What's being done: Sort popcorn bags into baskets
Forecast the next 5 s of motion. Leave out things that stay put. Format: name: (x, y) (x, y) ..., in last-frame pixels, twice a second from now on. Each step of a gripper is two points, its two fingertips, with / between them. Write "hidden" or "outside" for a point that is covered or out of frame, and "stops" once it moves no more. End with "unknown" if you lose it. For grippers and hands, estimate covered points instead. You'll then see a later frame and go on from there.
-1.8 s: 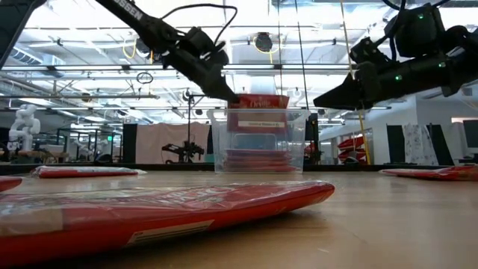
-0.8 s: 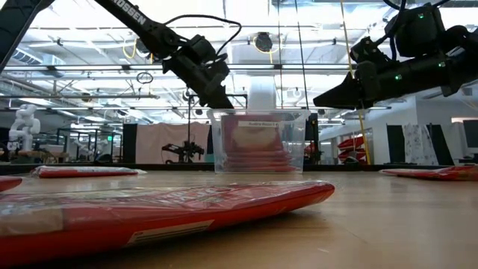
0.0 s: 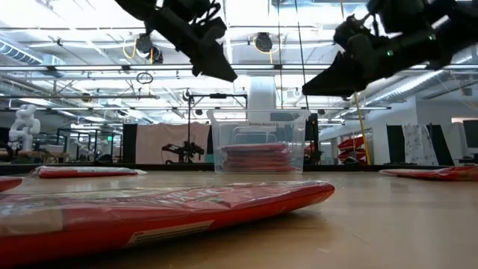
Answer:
red popcorn bag: (146, 217) (146, 217) (146, 217) (141, 216) (133, 214) (124, 207) (107, 184) (102, 172) (132, 160) (181, 124) (231, 70)
robot's left gripper: (234, 80)/(236, 77) (230, 52)/(229, 44) (193, 21)/(189, 7) (183, 34)/(179, 22) (183, 34)/(179, 22) (184, 36)/(180, 23) (196, 103)/(195, 93) (205, 124)/(189, 101) (169, 97)/(165, 94) (205, 55)/(204, 54) (215, 34)/(215, 33)
robot's right gripper: (302, 88)/(303, 91) (322, 73)/(316, 83) (359, 147)/(336, 147) (339, 166)/(304, 149) (344, 195)/(305, 167) (290, 174)/(289, 173) (235, 129)/(235, 129) (219, 96)/(219, 96) (219, 68)/(219, 68) (262, 5)/(263, 6) (285, 38)/(289, 49)

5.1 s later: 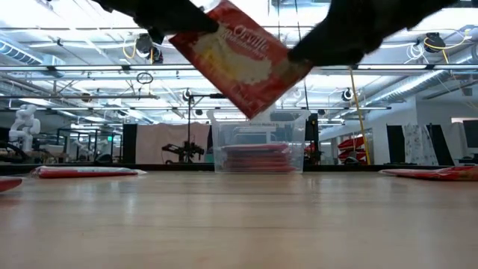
red popcorn bag: (240, 60) (245, 51) (245, 56) (258, 75) (262, 64) (251, 66) (248, 82) (250, 110) (253, 129) (254, 144) (255, 145)
robot's left gripper: (217, 28)/(217, 27) (223, 19)/(224, 18) (229, 29)/(231, 26) (219, 72)/(224, 70) (217, 83)/(222, 80) (221, 70)/(224, 64) (217, 77)/(219, 72) (215, 79)/(217, 73) (215, 78)/(218, 71) (216, 76)/(218, 70) (210, 89)/(213, 84)
robot's right gripper: (289, 56)/(294, 66) (293, 64)/(292, 76) (279, 67)/(279, 68) (287, 70)/(287, 71) (286, 54)/(286, 55) (269, 50)/(269, 51) (267, 70)/(267, 71) (266, 100)/(266, 100) (268, 113)/(268, 113) (266, 112)/(268, 115) (256, 87)/(258, 92)

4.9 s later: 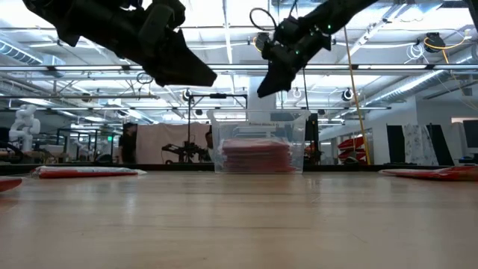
red popcorn bag: (88, 172) (88, 172) (88, 172) (88, 172) (88, 172) (88, 172) (89, 172) (106, 158) (122, 144) (122, 140) (125, 137)
robot's left gripper: (213, 82)/(216, 76) (167, 132)/(173, 133) (109, 153)/(118, 158) (92, 158)/(98, 167) (46, 163)/(58, 171) (37, 175)/(49, 183) (45, 180)/(45, 181) (98, 148)/(98, 148) (104, 115)/(104, 115) (88, 111)/(88, 111) (97, 106)/(96, 106)
robot's right gripper: (258, 92)/(259, 96) (255, 81)/(258, 87) (273, 79)/(273, 91) (295, 59)/(291, 73) (293, 56)/(290, 71) (292, 52)/(288, 67) (291, 51)/(287, 65) (278, 75)/(278, 82) (206, 109)/(213, 109) (164, 103)/(176, 96) (141, 114)/(152, 102)

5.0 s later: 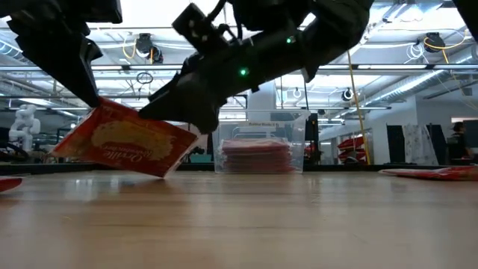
red popcorn bag: (125, 137) (137, 132) (178, 112) (218, 80) (250, 16) (254, 3) (255, 2) (255, 2) (253, 2) (229, 10) (233, 35)
robot's left gripper: (97, 106)/(96, 106) (114, 93)/(114, 93) (134, 83)/(132, 82) (138, 45)/(141, 42) (166, 31)/(169, 23) (195, 4)/outside (218, 16)/outside (235, 6)/outside (240, 5)/(241, 3) (207, 21)/(207, 20) (211, 42)/(212, 42)
robot's right gripper: (141, 114)/(152, 102) (143, 133)/(148, 124) (160, 133)/(161, 131) (214, 68)/(215, 69) outside outside outside outside outside (264, 17)/(269, 25) (279, 73)/(283, 75)

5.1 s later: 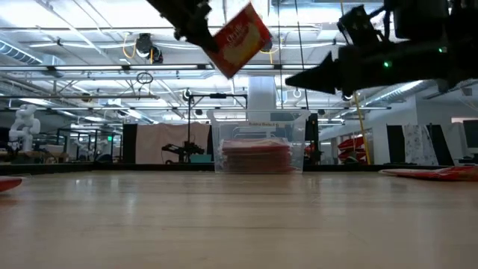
red popcorn bag: (236, 40) (242, 76) (249, 111) (254, 140) stops
red popcorn bag: (438, 173) (438, 173) (438, 173) (438, 173) (438, 173) (438, 173) (438, 173) (438, 173) (438, 173) (426, 174) (344, 170)
robot's left gripper: (217, 49)/(217, 49) (231, 93)/(231, 93) (226, 105)/(226, 105) (224, 103)/(225, 104) (231, 102)/(233, 101) (240, 78)/(241, 76) (230, 68)/(231, 64) (227, 51)/(228, 43) (222, 36)/(223, 26) (223, 35)/(223, 26) (224, 40)/(226, 33)
robot's right gripper: (285, 82)/(287, 83) (300, 101)/(302, 100) (300, 101)/(302, 101) (300, 101)/(302, 101) (303, 114)/(304, 114) (309, 124)/(311, 124) (344, 130)/(342, 126) (442, 143)/(431, 136) (445, 162)/(435, 154) (432, 183)/(430, 182) (341, 166)/(341, 166)

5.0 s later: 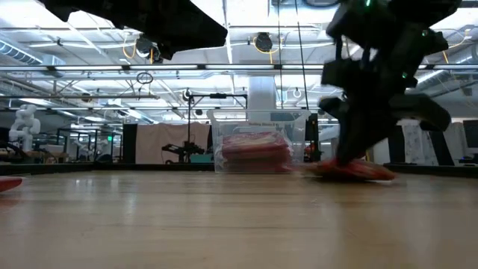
red popcorn bag: (344, 170) (302, 179) (300, 179) (300, 179) (302, 177) (302, 165) (299, 148) (295, 130) (281, 110) (267, 90) (256, 75)
robot's left gripper: (224, 40)/(226, 33) (216, 85)/(219, 79) (213, 95)/(216, 89) (244, 108)/(246, 104) (241, 177)/(245, 176) (236, 188)/(240, 188) (240, 177)/(244, 175) (227, 96)/(230, 93) (222, 102)/(226, 99) (208, 110)/(212, 107) (208, 111)/(212, 107)
robot's right gripper: (341, 166)/(341, 166) (348, 151)/(342, 149) (342, 155)/(335, 153) (330, 163)/(335, 169) (313, 160)/(325, 176) (319, 159)/(330, 181) (310, 155)/(311, 159) (313, 111)/(313, 111) (302, 71)/(302, 72) (280, 50)/(280, 51) (266, 76)/(266, 76)

